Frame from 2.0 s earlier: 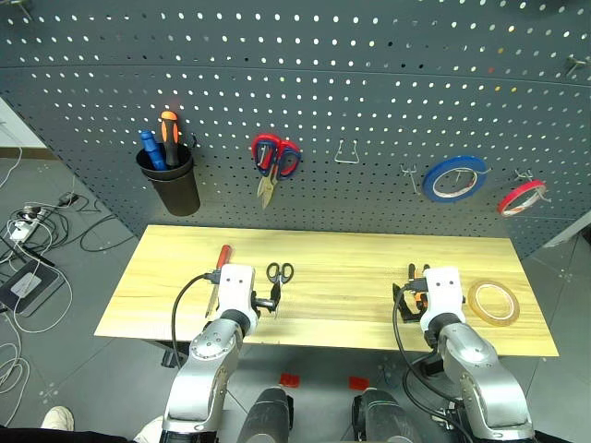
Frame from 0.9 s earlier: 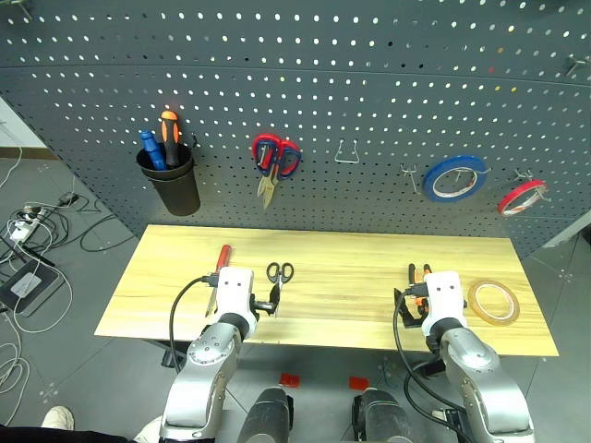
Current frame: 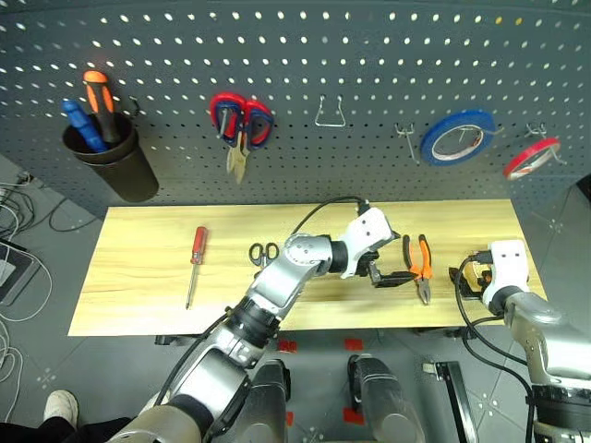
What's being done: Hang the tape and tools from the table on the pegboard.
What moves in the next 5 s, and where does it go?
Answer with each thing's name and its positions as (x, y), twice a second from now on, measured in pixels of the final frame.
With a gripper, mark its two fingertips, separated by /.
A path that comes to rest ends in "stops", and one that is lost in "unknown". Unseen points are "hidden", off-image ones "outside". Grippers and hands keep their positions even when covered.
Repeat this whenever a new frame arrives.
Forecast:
yellow tape roll: (489, 272) (490, 260) (492, 260) (492, 260) (496, 259) (483, 228) (463, 192) (419, 185) (415, 181) (406, 184) (405, 190)
orange and black pliers: (419, 268) (422, 258) (424, 258) (424, 258) (426, 258) (422, 268) (422, 281) (425, 290) stops
small black scissors: (263, 265) (260, 255) (262, 254) (262, 254) (264, 253) (267, 263) (274, 276) (280, 282) stops
red-handled screwdriver: (196, 262) (190, 253) (192, 251) (192, 251) (194, 249) (200, 260) (211, 269) (219, 273) stops
left gripper: (399, 235)/(417, 275) (404, 233)/(424, 272) (403, 232)/(422, 271) (406, 234)/(425, 274) (410, 231)/(428, 271) (379, 213)/(402, 252) (331, 191)/(365, 221) (331, 183)/(369, 209) (348, 184)/(384, 210) (350, 184)/(385, 210) (340, 207)/(375, 236)
right gripper: (450, 269)/(502, 267) (452, 249)/(504, 249) (452, 248)/(505, 248) (450, 250)/(499, 250) (471, 253)/(480, 253) (451, 232)/(462, 230) (425, 208)/(438, 203) (388, 205)/(402, 200) (387, 200)/(405, 194) (381, 204)/(410, 190) (392, 243)/(432, 228)

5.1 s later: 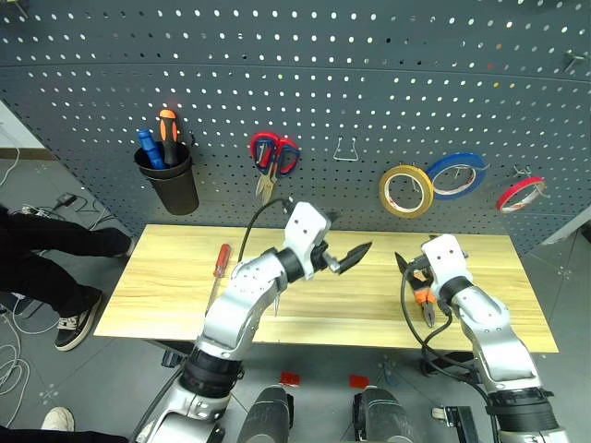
yellow tape roll: (405, 191) (407, 174) (407, 163) (407, 157) (406, 158) (406, 164) (407, 173) (412, 188) stops
orange and black pliers: (423, 292) (422, 281) (420, 271) (421, 267) (418, 261) (391, 240) (369, 209) (361, 138) (353, 93) (354, 98) (354, 114)
small black scissors: (278, 283) (273, 275) (269, 268) (268, 264) (268, 265) (271, 268) (274, 273) (279, 282) stops
red-handled screwdriver: (218, 275) (211, 269) (203, 263) (201, 260) (202, 260) (204, 263) (208, 267) (219, 274) (219, 276) hidden hidden
left gripper: (338, 213)/(372, 242) (340, 247)/(362, 283) (345, 253)/(368, 289) (349, 252)/(373, 287) (346, 249)/(371, 284) (327, 246)/(356, 278) (309, 236)/(342, 264) (292, 197)/(332, 218) (281, 166)/(327, 181) stops
right gripper: (395, 252)/(438, 237) (408, 251)/(458, 246) (407, 258)/(452, 254) (409, 265)/(445, 262) (411, 266)/(430, 263) (380, 241)/(403, 237) (352, 208)/(381, 199) (337, 142)/(379, 121) (330, 95)/(373, 76) (332, 100)/(374, 83) (332, 113)/(372, 101)

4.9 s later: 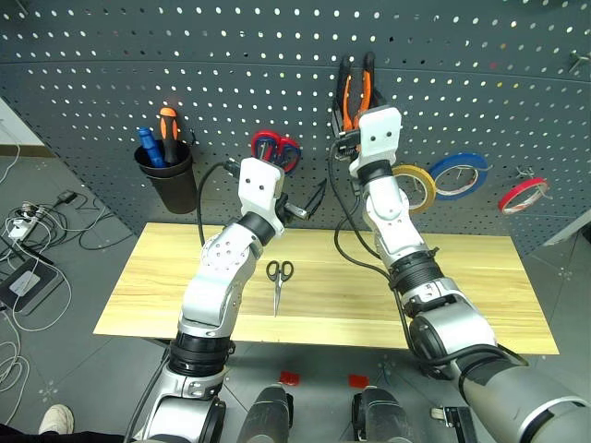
yellow tape roll: (409, 188) (410, 188) (408, 187) (412, 178) (423, 152) (429, 141) (428, 141) (427, 145) (420, 170) (414, 183) (414, 184)
orange and black pliers: (356, 102) (352, 124) (351, 137) (354, 126) (356, 90) (360, 73) (360, 72) (361, 78) (360, 112) (356, 131) (356, 132)
small black scissors: (279, 282) (278, 282) (278, 281) (277, 274) (271, 258) (270, 251) (271, 252) (276, 248) (279, 214) (277, 179) (272, 182)
red-handled screwdriver: hidden hidden (218, 272) (214, 269) (204, 251) (200, 245) (200, 245) (201, 246) (213, 260) (217, 268) (219, 269)
left gripper: (280, 162)/(327, 178) (285, 171)/(329, 189) (290, 181)/(331, 199) (250, 241)/(303, 251) (239, 272)/(290, 277) (238, 265)/(284, 269) (263, 265)/(270, 266) (269, 256)/(274, 258) (265, 224)/(272, 227) (262, 192)/(270, 194) (257, 197)/(265, 199)
right gripper: (333, 103)/(375, 90) (332, 134)/(372, 118) (331, 162)/(371, 139) (331, 279)/(348, 240) (324, 293)/(337, 249) (323, 290)/(339, 249) (326, 282)/(342, 243) (333, 268)/(351, 228) (345, 231)/(370, 191) (348, 208)/(378, 166) (351, 209)/(382, 170)

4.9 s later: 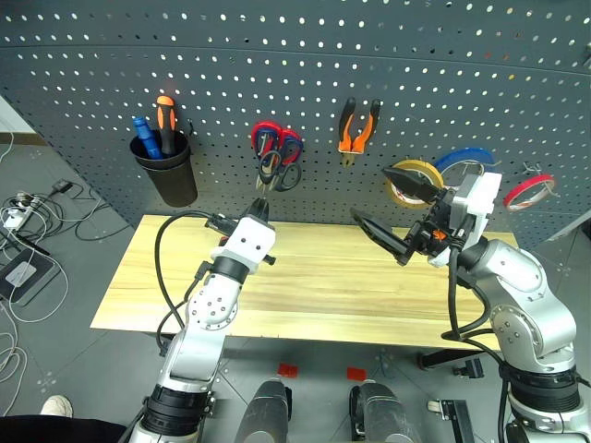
yellow tape roll: (414, 184) (414, 184) (412, 186) (410, 189) (408, 189) (410, 180) (420, 158) (427, 148) (430, 145) (433, 146) (428, 159)
orange and black pliers: (356, 132) (356, 132) (355, 135) (354, 139) (354, 139) (355, 127) (359, 96) (362, 81) (364, 76) (366, 76) (367, 96)
small black scissors: (273, 183) (266, 180) (265, 180) (264, 181) (270, 166) (268, 154) (261, 126) (257, 112) (256, 108) (257, 108) (265, 123)
red-handled screwdriver: (219, 269) (219, 269) hidden hidden hidden (213, 265) (206, 253) (203, 246) (199, 243) (218, 243) (231, 216)
left gripper: (259, 197)/(266, 199) (252, 196)/(260, 197) (251, 196)/(259, 198) (250, 196)/(258, 198) (230, 194)/(267, 211) (165, 242)/(220, 247) (156, 236)/(211, 235) (168, 239)/(215, 237) (190, 236)/(206, 237) (216, 237)/(225, 238) (230, 205)/(240, 207)
right gripper: (350, 209)/(381, 169) (353, 213)/(383, 174) (352, 214)/(383, 175) (352, 216)/(382, 176) (352, 216)/(382, 176) (324, 260)/(343, 216) (302, 263)/(318, 220) (298, 258)/(315, 217) (300, 254)/(318, 215) (316, 246)/(336, 207) (323, 222)/(349, 184)

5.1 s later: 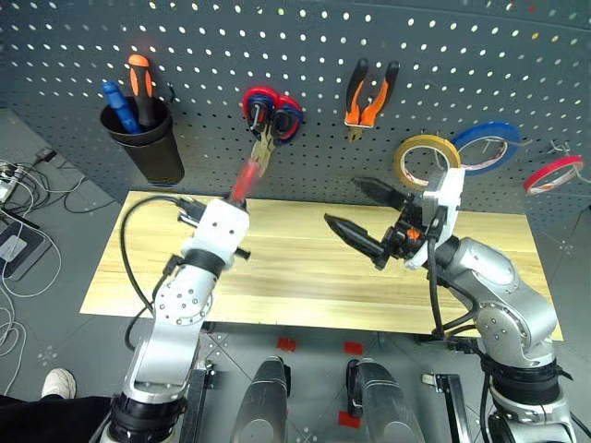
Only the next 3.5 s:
yellow tape roll: (427, 162) (421, 175) (416, 180) stops
orange and black pliers: (368, 101) (370, 118) (366, 128) stops
small black scissors: (267, 126) (275, 142) (276, 151) stops
red-handled screwdriver: (234, 209) (184, 90) (176, 53) (171, 63) (156, 76) (152, 97) (161, 120) (167, 133)
left gripper: (233, 197)/(242, 199) (182, 85)/(195, 87) (172, 44)/(186, 46) (166, 55)/(179, 57) (150, 71)/(163, 71) (141, 88)/(164, 87) (142, 103)/(187, 103) (139, 116)/(213, 117)
right gripper: (324, 216)/(352, 179) (321, 184)/(352, 147) (318, 175)/(351, 141) (320, 178)/(353, 144) (323, 182)/(356, 148) stops

